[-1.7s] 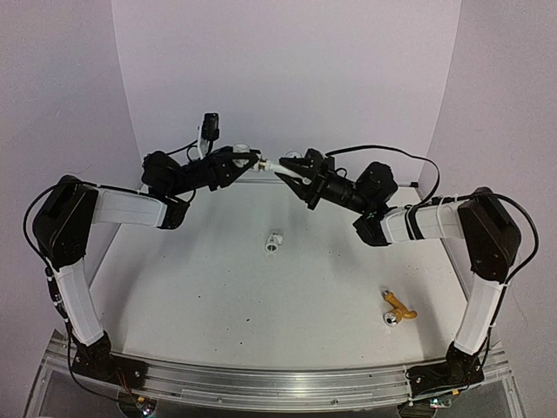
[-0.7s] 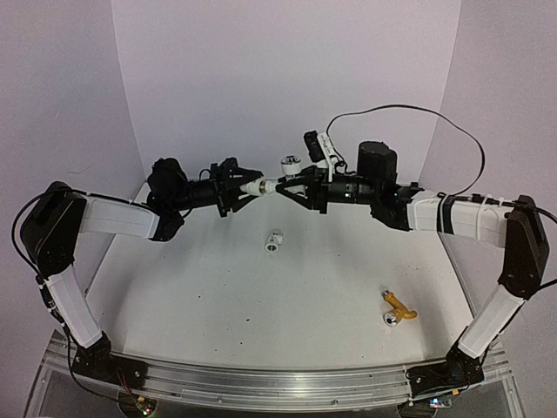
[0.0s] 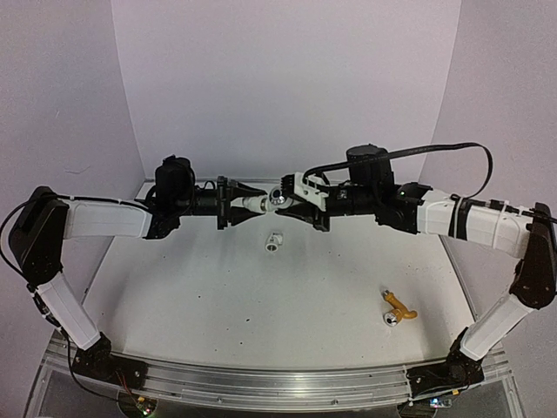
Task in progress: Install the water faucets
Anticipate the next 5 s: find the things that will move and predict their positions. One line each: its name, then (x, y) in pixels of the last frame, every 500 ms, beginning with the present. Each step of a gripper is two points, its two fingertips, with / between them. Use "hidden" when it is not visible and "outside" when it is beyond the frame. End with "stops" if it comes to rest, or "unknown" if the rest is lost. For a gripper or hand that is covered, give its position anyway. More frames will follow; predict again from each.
white faucet with chrome knob: (282, 202) (282, 172) (284, 163) (285, 169) (286, 198) (291, 174) (289, 161) (286, 158) (288, 143) (286, 133) (281, 137)
white elbow pipe fitting: (250, 204) (256, 181) (248, 166) (243, 153) (238, 143) (244, 160) (249, 168) (250, 162) (250, 147) (242, 133) (236, 133)
left gripper: (267, 192)/(265, 212) (270, 169)/(260, 190) (260, 157)/(258, 169) (254, 144)/(256, 150) (248, 131)/(250, 136) (253, 147)/(250, 165) (261, 155)/(256, 179) (262, 149)/(258, 173) (260, 135)/(255, 158) (252, 122)/(252, 133) (248, 124)/(252, 135)
right gripper: (278, 199)/(275, 212) (274, 173)/(269, 183) (274, 160)/(269, 167) (272, 164)/(269, 168) (274, 196)/(270, 200) (280, 171)/(275, 180) (279, 159)/(273, 170) (276, 156)/(269, 167) (275, 141)/(269, 148) (271, 130)/(267, 135) (266, 132)/(267, 143)

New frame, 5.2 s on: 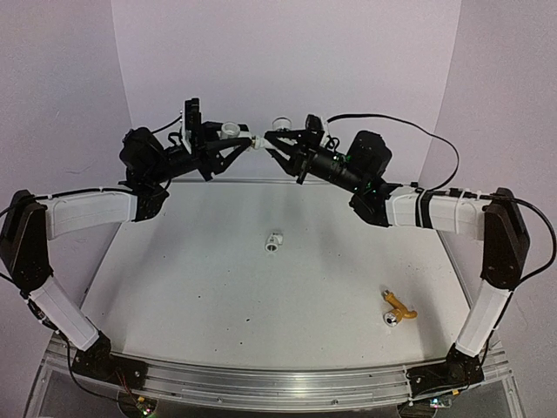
white faucet with chrome knob: (279, 140) (274, 173) (256, 152) (264, 172) (268, 180) (270, 174) (264, 170) (267, 165) (263, 177) (255, 168) (255, 173)
white elbow pipe fitting: (235, 135) (237, 156) (217, 135) (227, 163) (230, 171) (229, 163) (228, 145) (233, 139) (227, 164) (218, 154) (221, 152)
left gripper: (247, 127)/(252, 141) (250, 150)/(250, 166) (229, 126)/(230, 132) (240, 150)/(234, 171) (243, 159)/(238, 180) (241, 151)/(241, 160) (240, 140)/(239, 151) (244, 135)/(245, 140) (238, 152)/(233, 173) (228, 142)/(222, 163) (232, 139)/(232, 145)
right gripper: (265, 134)/(267, 149) (264, 152)/(261, 184) (279, 177)/(281, 204) (297, 155)/(284, 201) (275, 160)/(276, 198) (271, 170)/(267, 184) (270, 170)/(273, 181) (288, 159)/(281, 189) (281, 186)/(270, 225) (260, 176)/(245, 192) (245, 168)/(250, 178)

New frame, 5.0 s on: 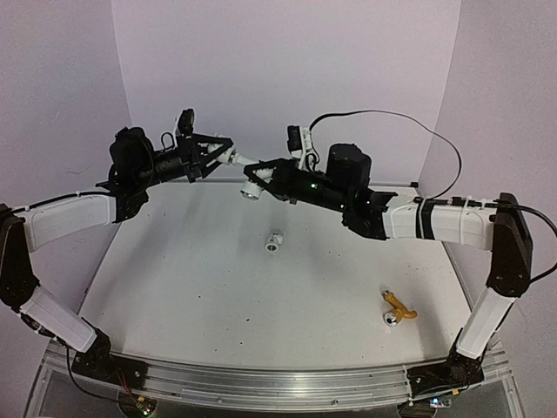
white elbow pipe fitting: (221, 152) (227, 140) (227, 146) (228, 151) (231, 157) (229, 156) (227, 153) (227, 153) (227, 152) (225, 149) (222, 144)
left gripper: (231, 139)/(232, 145) (240, 136)/(239, 143) (237, 134)/(228, 155) (239, 139)/(230, 160) (241, 145)/(233, 166) (240, 144)/(231, 165) (237, 142)/(226, 164) (237, 141)/(227, 163) (237, 140)/(227, 163) (234, 140)/(229, 155) (231, 139)/(232, 145)
right gripper: (245, 168)/(250, 178) (278, 151)/(269, 181) (303, 161)/(283, 199) (280, 164)/(266, 209) (271, 162)/(265, 205) (258, 163)/(256, 192) (259, 161)/(250, 181) (270, 156)/(255, 185) (280, 150)/(260, 188) (269, 154)/(260, 187) (252, 161)/(259, 183)

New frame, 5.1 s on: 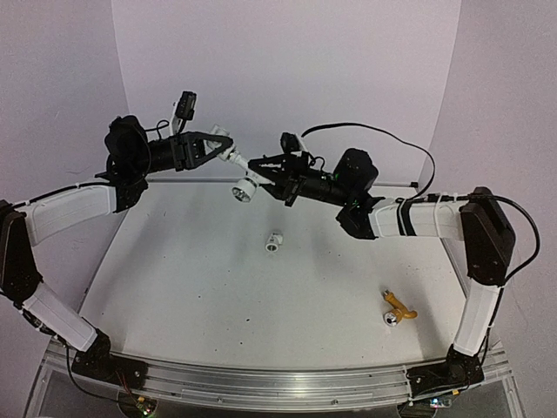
white faucet with chrome knob: (250, 179) (259, 183) (263, 179) (260, 176) (267, 170) (271, 183) (265, 172) (263, 168) (260, 166) (259, 167) (265, 171)
white elbow pipe fitting: (221, 143) (236, 148) (239, 156) (237, 156) (228, 153) (226, 163) (226, 156) (228, 152) (225, 147) (225, 152) (232, 164)
left gripper: (231, 138)/(232, 143) (249, 144)/(244, 152) (250, 145)/(241, 166) (247, 145)/(240, 162) (239, 146)/(238, 152) (241, 157)/(237, 167) (238, 146)/(231, 164) (239, 139)/(235, 153) (236, 137)/(237, 143) (236, 142)/(233, 154) (242, 152)/(234, 173)
right gripper: (248, 163)/(259, 183) (288, 149)/(282, 182) (277, 162)/(263, 209) (254, 171)/(250, 193) (265, 161)/(262, 169) (281, 161)/(282, 185) (278, 158)/(269, 180) (266, 163)/(263, 176) (286, 155)/(286, 170) (300, 152)/(292, 182) (283, 161)/(270, 193)

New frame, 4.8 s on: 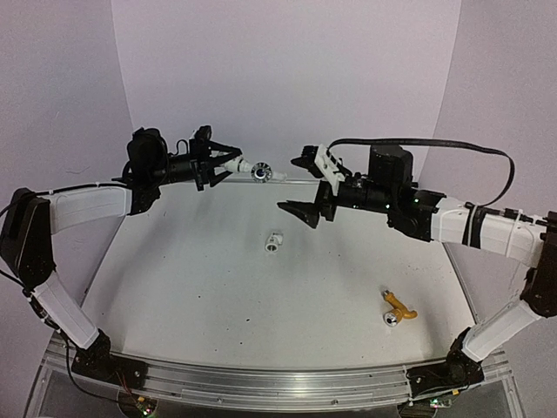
white faucet with chrome knob: (263, 172) (269, 169) (255, 170) (254, 164) (259, 176) (255, 180) (247, 171) (203, 189) (170, 235) (163, 247) (163, 247)
white elbow pipe fitting: (231, 163) (234, 165) (215, 153) (217, 147) (226, 162) (224, 157) (214, 142) (180, 170) (163, 212) (165, 224) (171, 226)
left gripper: (241, 151)/(232, 172) (244, 153)/(237, 174) (226, 147)/(226, 157) (227, 141)/(228, 148) (236, 151)/(228, 170) (233, 152)/(232, 161) (225, 140)/(224, 145) (190, 161)/(189, 167) (171, 207)/(160, 213) (171, 209)/(154, 216) (176, 195)/(155, 205)
right gripper: (291, 161)/(278, 204) (269, 160)/(257, 175) (252, 163)/(260, 176) (296, 145)/(292, 165) (268, 160)/(253, 187) (247, 163)/(249, 175) (259, 149)/(264, 162) (309, 175)/(319, 194) (329, 201)/(339, 222) (317, 221)/(326, 237) (297, 240)/(306, 248)

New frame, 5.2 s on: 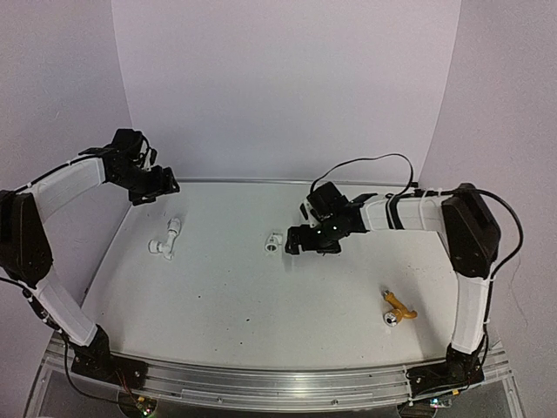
white elbow pipe fitting: (274, 242) hidden hidden (270, 224) (271, 230) (274, 239) (275, 240) (275, 239) (243, 226) (232, 222) (234, 223)
left gripper: (178, 188)/(155, 199) (199, 194)/(176, 206) (202, 192)/(181, 206) (236, 204)/(222, 220) (271, 219)/(259, 236) (282, 232)/(269, 246) (284, 235)/(271, 247) (285, 235)/(271, 246) (255, 227)/(243, 235) (245, 225)/(233, 232) (248, 226)/(235, 233)
right gripper: (288, 249)/(296, 253) (269, 249)/(276, 253) (273, 252)/(279, 261) (277, 237)/(274, 250) (280, 227)/(270, 244) (283, 234)/(275, 252) (285, 234)/(277, 256) (287, 233)/(277, 259) (337, 255)/(340, 267) (370, 285)/(388, 290) (383, 307)/(409, 315)

